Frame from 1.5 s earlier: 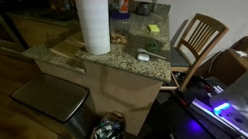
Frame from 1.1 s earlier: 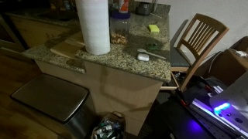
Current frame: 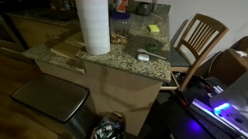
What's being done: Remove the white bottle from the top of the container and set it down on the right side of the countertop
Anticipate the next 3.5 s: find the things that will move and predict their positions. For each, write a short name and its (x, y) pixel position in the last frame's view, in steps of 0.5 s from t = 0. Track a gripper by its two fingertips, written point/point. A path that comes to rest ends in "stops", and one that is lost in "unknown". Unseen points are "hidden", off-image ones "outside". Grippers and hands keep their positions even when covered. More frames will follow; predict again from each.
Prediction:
white bottle with orange label: (122, 4) (126, 3) (147, 3) (149, 11) (144, 23) (143, 27) stops
gripper: outside outside outside (155, 10)/(151, 10) (148, 18)/(144, 18) (146, 21)/(142, 22) (145, 21)/(141, 22) (150, 13)/(141, 14)

